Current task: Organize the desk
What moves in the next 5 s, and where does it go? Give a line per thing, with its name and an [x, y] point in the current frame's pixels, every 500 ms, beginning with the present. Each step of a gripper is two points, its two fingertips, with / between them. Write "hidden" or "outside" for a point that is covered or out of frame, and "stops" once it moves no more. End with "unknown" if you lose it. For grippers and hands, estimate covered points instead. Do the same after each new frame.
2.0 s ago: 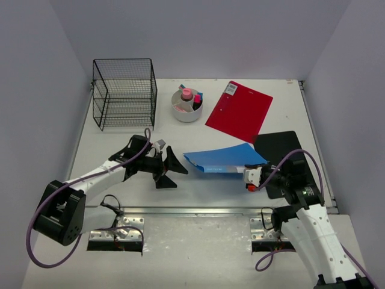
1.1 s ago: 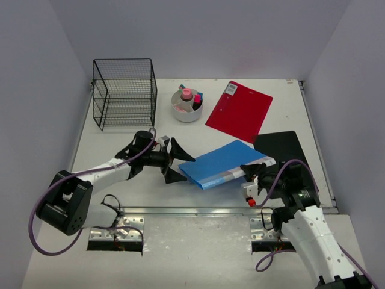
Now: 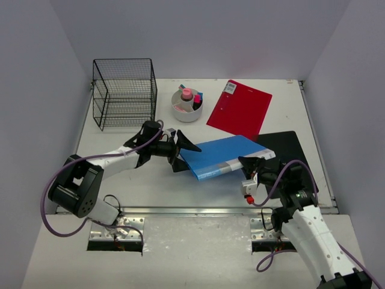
blue folder: [226, 157] [227, 149] [218, 141] [207, 137] [205, 146] [206, 155] [208, 157] [209, 147] [211, 146] [214, 144] [206, 142]
robot's left gripper: [195, 167]/[201, 153] [200, 158]/[201, 155] [196, 145]/[197, 145] [183, 138]/[184, 139] [179, 148]/[179, 149] [181, 154]/[181, 155] [187, 149]/[187, 151] [185, 146]/[185, 148] [184, 140]/[185, 146] [186, 139]/[188, 148] [190, 140]/[190, 141]
robot's right gripper: [236, 162]/[236, 160] [235, 170]/[235, 168] [234, 186]/[231, 168] [239, 177]/[240, 155] [237, 151]/[244, 127] [229, 141]/[233, 117] [214, 150]/[212, 131] [209, 146]/[209, 146] [214, 136]/[214, 136] [214, 135]/[214, 135] [213, 138]/[214, 130]

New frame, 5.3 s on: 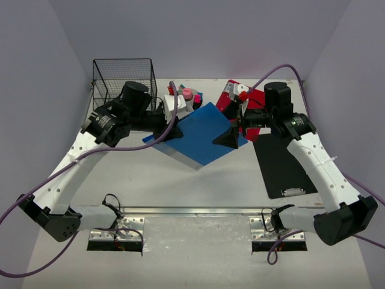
blue folder: [198, 136] [169, 96] [137, 66] [112, 45] [106, 48] [114, 62] [118, 68] [120, 69] [123, 68] [124, 73] [125, 77]
robot's left gripper: [182, 132]/[183, 133] [145, 99]/[146, 101] [119, 70]/[120, 72] [93, 59]/[94, 60] [81, 53]/[82, 54] [88, 64]/[88, 66] [86, 69]/[86, 71] [89, 70]/[90, 72] [98, 69]/[98, 71] [99, 63]/[102, 72] [100, 41]/[108, 55]
robot's right gripper: [213, 141]/[216, 120] [221, 131]/[228, 112] [221, 133]/[228, 114] [221, 138]/[228, 119] [222, 140]/[228, 121] stops

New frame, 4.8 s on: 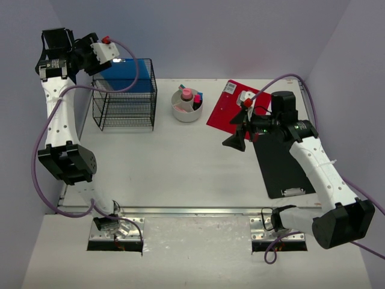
blue folder: [125, 76] [125, 77] [125, 77] [125, 77] [125, 72] [128, 65] [129, 63] [128, 65] [126, 70] [123, 72] [120, 70]
robot's left gripper: [98, 46]/[104, 60] [103, 40]/[113, 52] [89, 43]/[89, 43] [103, 90]/[103, 90] [108, 69]/[108, 69] [110, 49]/[112, 49] [105, 37]/[115, 38] [110, 49]/[123, 49] [98, 36]/[116, 40] [103, 59]/[120, 61] [99, 70]/[117, 71]
robot's right gripper: [223, 142]/[229, 123] [223, 143]/[229, 124] [223, 144]/[229, 125] [223, 144]/[229, 126] [222, 144]/[228, 127] [222, 144]/[228, 128] [221, 144]/[228, 128] [225, 139]/[234, 124] [228, 134]/[239, 118] [224, 133]/[231, 118] [214, 128]/[217, 122]

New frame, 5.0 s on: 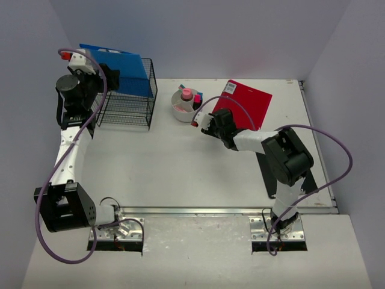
red folder: [239, 111] [240, 110] [240, 110] [238, 117] [234, 128] [231, 135] [229, 144] [229, 149] stops
robot's left gripper: [99, 69]/[117, 70] [99, 73]/[117, 73] [101, 75]/[118, 74] [102, 76]/[120, 77] [124, 108]/[138, 121] [152, 132]/[159, 152] [177, 145]/[179, 167] [183, 149]/[186, 170] [203, 179]/[201, 196] [210, 173]/[209, 184] [213, 175]/[212, 185]
robot's right gripper: [214, 128]/[217, 122] [212, 129]/[214, 123] [213, 124]/[213, 124] [219, 128]/[219, 128] [216, 138]/[216, 138] [217, 149]/[217, 149] [215, 149]/[215, 149] [229, 152]/[229, 152] [237, 154]/[242, 151] [240, 152]/[245, 150] [242, 150]/[247, 149]

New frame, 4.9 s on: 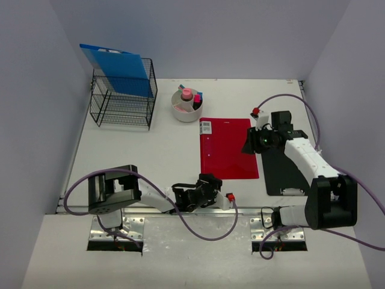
robot's left gripper: [213, 175]/[212, 185] [213, 175]/[212, 181] [211, 176]/[211, 176] [206, 175]/[206, 175] [201, 174]/[202, 186] [207, 178]/[207, 186] [209, 172]/[209, 173] [203, 171]/[203, 171] [203, 169]/[203, 169] [199, 172]/[198, 182] [192, 164]/[192, 173]
robot's right gripper: [242, 151]/[246, 150] [242, 149]/[247, 148] [243, 150]/[248, 148] [249, 150]/[262, 142] [248, 161]/[259, 151] [248, 151]/[260, 143] [248, 151]/[260, 144] [248, 157]/[259, 145] [243, 186]/[250, 167] [242, 187]/[248, 168] [244, 178]/[251, 160]

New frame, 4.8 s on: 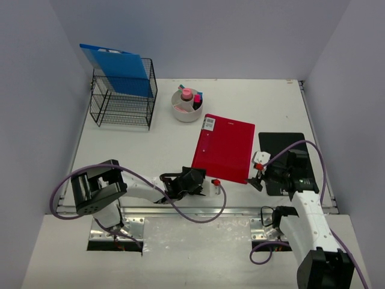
red folder: [224, 149] [225, 147] [224, 147] [225, 146] [226, 145] [227, 144] [229, 141] [230, 139] [228, 137] [225, 134] [219, 140]
robot's left gripper: [194, 169]/[194, 179] [195, 161]/[195, 169] [199, 168]/[198, 173] [198, 166]/[198, 167] [197, 165]/[197, 165] [200, 160]/[200, 160] [203, 155]/[203, 155] [205, 154]/[205, 154] [206, 151]/[206, 154] [182, 122]/[197, 142] [171, 104]/[189, 129]
robot's right gripper: [244, 179]/[251, 160] [244, 176]/[252, 158] [244, 176]/[253, 159] [245, 176]/[253, 160] [245, 177]/[253, 159] [244, 190]/[250, 171] [241, 192]/[247, 173] [238, 178]/[241, 161] [238, 160]/[238, 160] [236, 154]/[236, 154] [229, 132]/[229, 132]

